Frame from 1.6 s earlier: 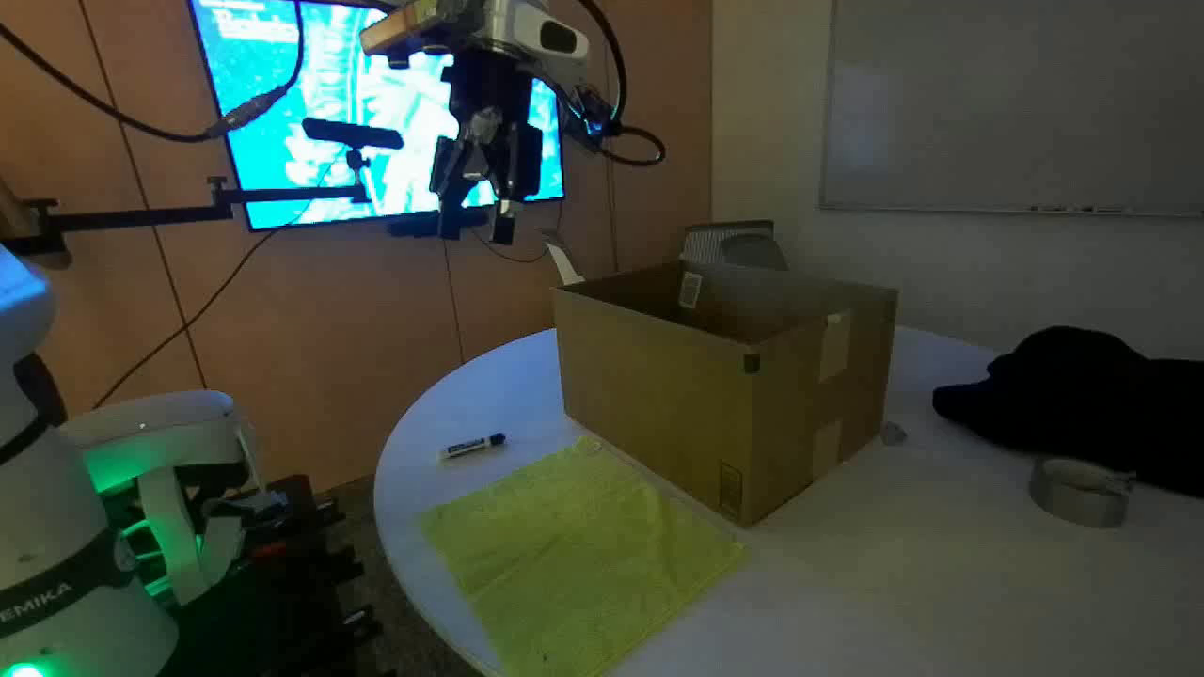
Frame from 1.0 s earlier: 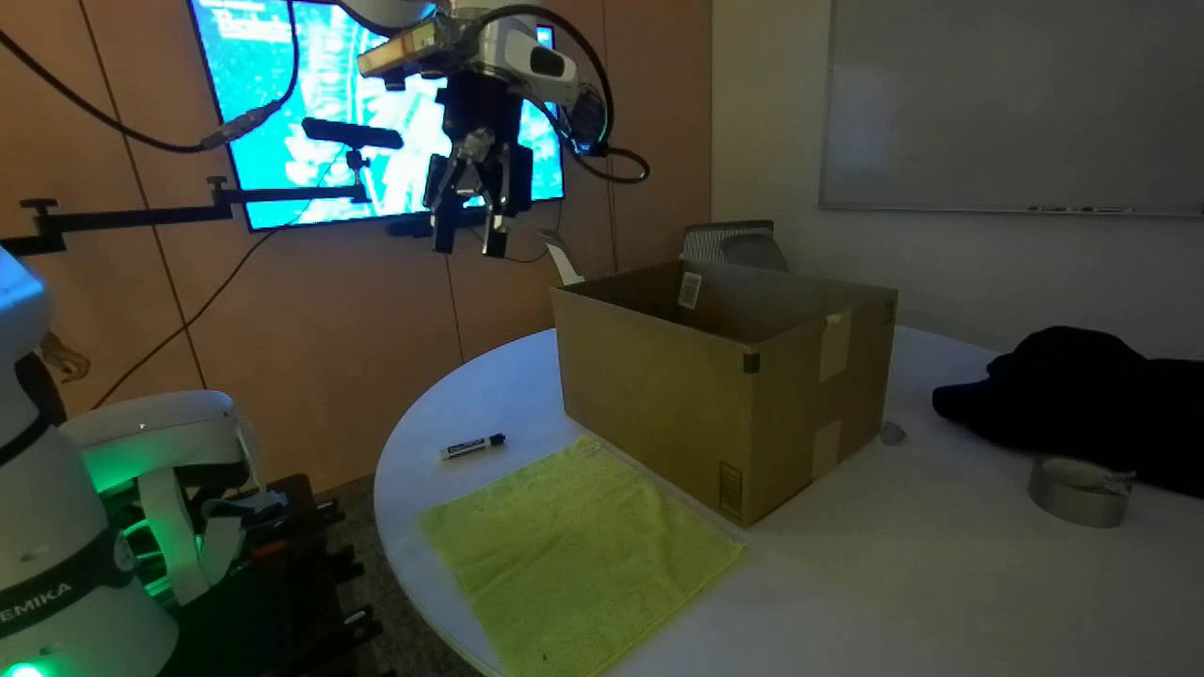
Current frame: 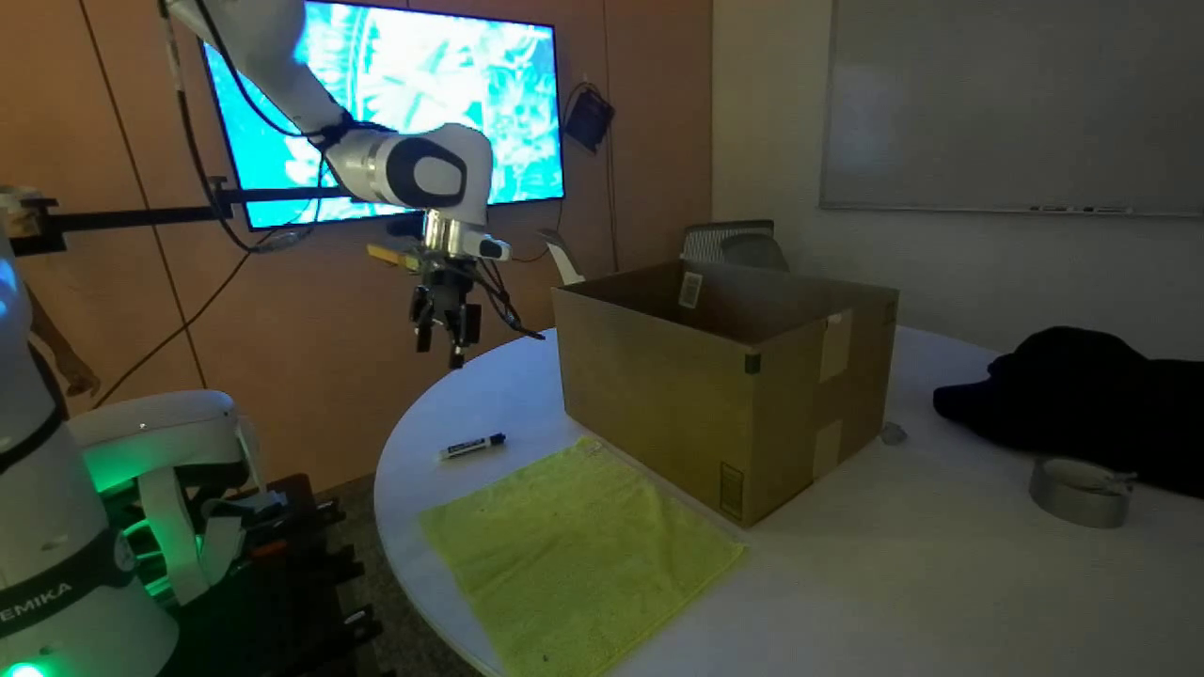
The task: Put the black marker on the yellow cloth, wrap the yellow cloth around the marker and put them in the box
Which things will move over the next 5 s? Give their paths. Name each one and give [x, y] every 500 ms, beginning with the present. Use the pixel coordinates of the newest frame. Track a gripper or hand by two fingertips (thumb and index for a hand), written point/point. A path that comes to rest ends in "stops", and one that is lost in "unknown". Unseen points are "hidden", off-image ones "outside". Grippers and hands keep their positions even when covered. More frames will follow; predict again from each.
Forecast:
black marker: [472, 446] [472, 446] [472, 446] [472, 446] [472, 446] [472, 446] [471, 448] [475, 450] [505, 445] [543, 465] [554, 501]
gripper: [457, 368]/[425, 354] [484, 425]/[456, 405] [505, 450]/[479, 428] [504, 449]/[477, 427] [495, 452]/[469, 433] [495, 457]/[471, 441] [485, 457]/[474, 451] [475, 456]/[468, 454] [517, 440]/[509, 438] [558, 466]/[549, 463] [568, 506]/[560, 503]

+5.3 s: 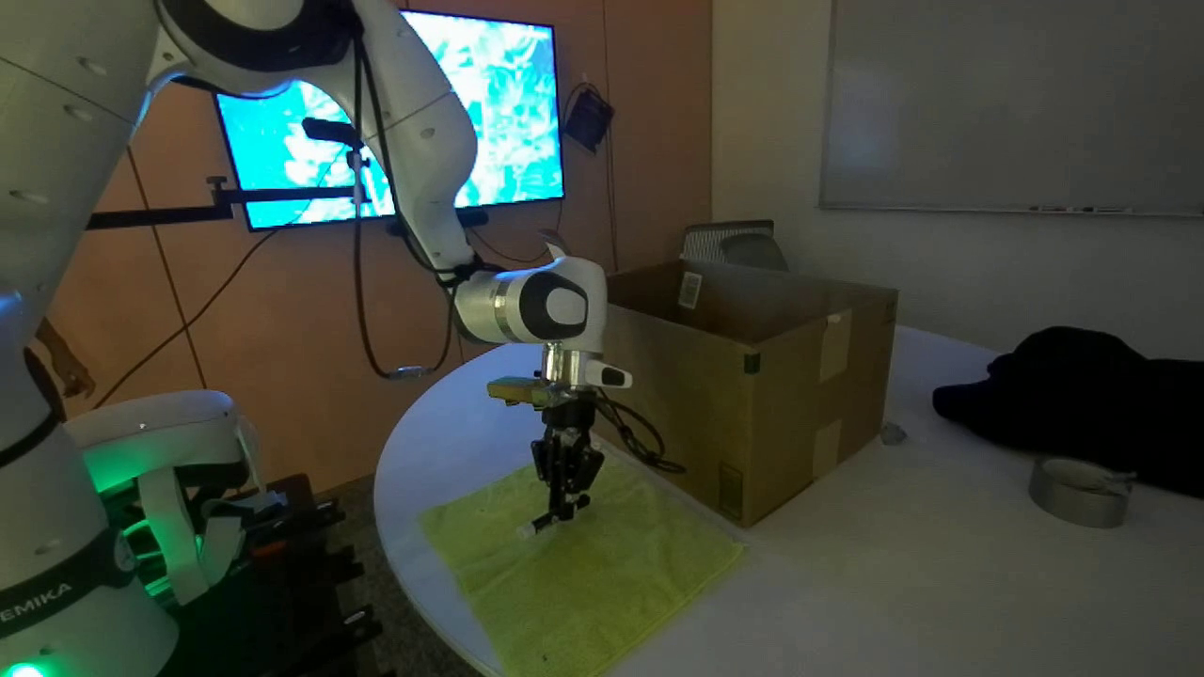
gripper: [567, 519]/[558, 516] [582, 513]/[552, 502] [574, 481]/[537, 465] [543, 478]/[505, 460] [534, 486]/[496, 468] [529, 489]/[491, 471] [524, 489]/[499, 478] [518, 492]/[513, 490] [526, 489]/[521, 487] [546, 474]/[542, 472] [575, 520]/[572, 517]

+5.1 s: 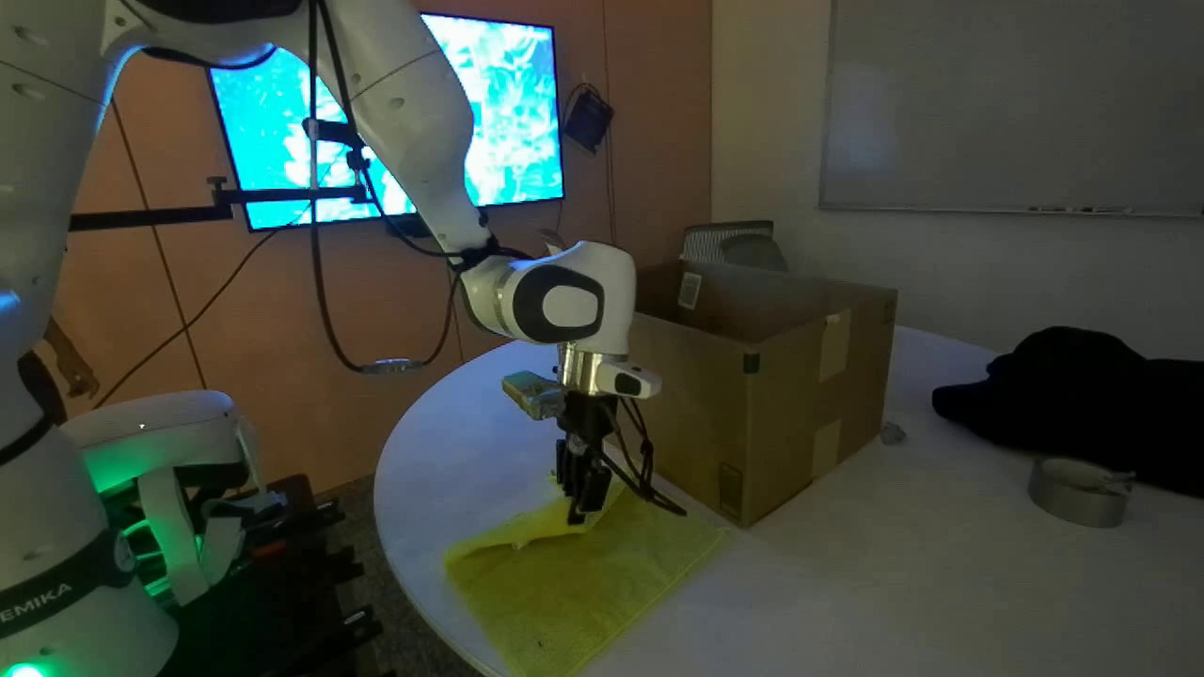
yellow cloth: [574, 572] [574, 575] [574, 578] [574, 581] [574, 583] [575, 587] [577, 592] [573, 593] [566, 579] [561, 558] [565, 542]
gripper: [577, 527]/[574, 523] [579, 544]/[575, 537] [608, 539]/[595, 513] [625, 568]/[614, 528] [605, 606]/[597, 560] [600, 643]/[591, 590] [600, 669]/[590, 617] [576, 662]/[573, 644] [545, 620]/[545, 618] [536, 569]/[534, 566] [559, 526]/[557, 522]

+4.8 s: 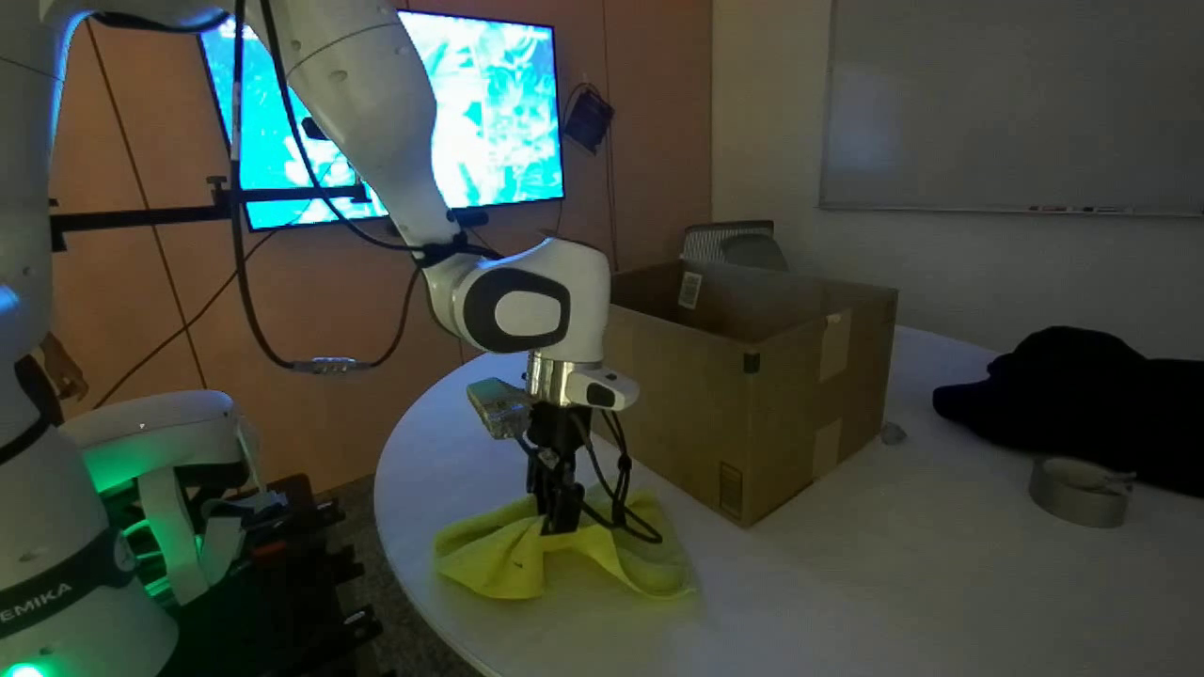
yellow cloth: [563, 549] [570, 531] [562, 502] [557, 491] [557, 491] [557, 491] [557, 491] [557, 494] stops
gripper: [550, 542]/[547, 539] [564, 509]/[560, 506] [561, 479]/[561, 479] [554, 480]/[554, 480] [557, 478]/[546, 468] [552, 444]/[524, 427] [554, 450]/[523, 432] [552, 483]/[520, 461] [549, 510]/[518, 484] [549, 523]/[525, 496] [545, 525]/[534, 509]

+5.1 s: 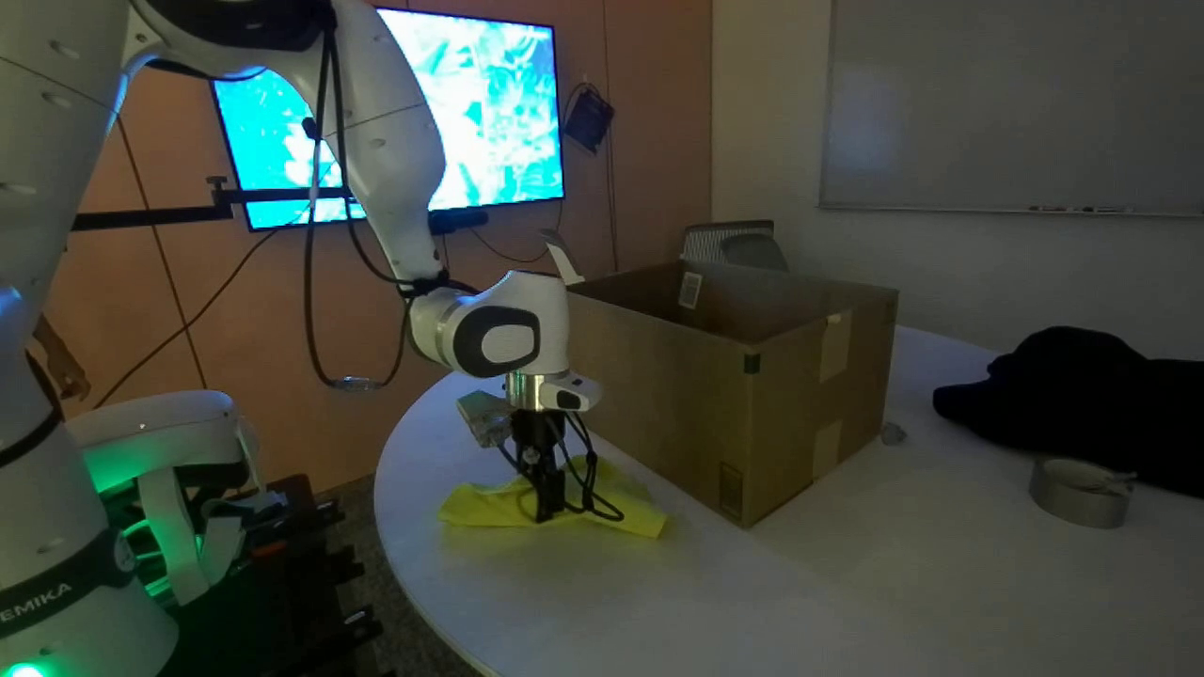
yellow cloth: [555, 502] [563, 487] [584, 437] [619, 351] [649, 292] [668, 282] [677, 301] [679, 316] hidden hidden hidden
human hand on the left: [64, 385]/[60, 395] [76, 390]/[70, 400] [84, 393]/[77, 402] [87, 392]/[81, 401] [90, 388]/[83, 398] [88, 385]/[81, 395] [89, 385]/[79, 395] [90, 386]/[81, 395] [87, 389]/[78, 399] stops
human hand on the right: outside outside outside outside [103, 100]/[132, 87] [137, 120]/[167, 109] outside outside outside outside outside
gripper: [545, 526]/[535, 512] [545, 520]/[545, 520] [580, 464]/[578, 463] [623, 358]/[621, 357] [655, 292]/[653, 292] [670, 289]/[668, 289] [674, 311]/[673, 310] [689, 312]/[680, 311] [710, 289]/[681, 291] [710, 260]/[663, 267] [646, 248]/[598, 253]

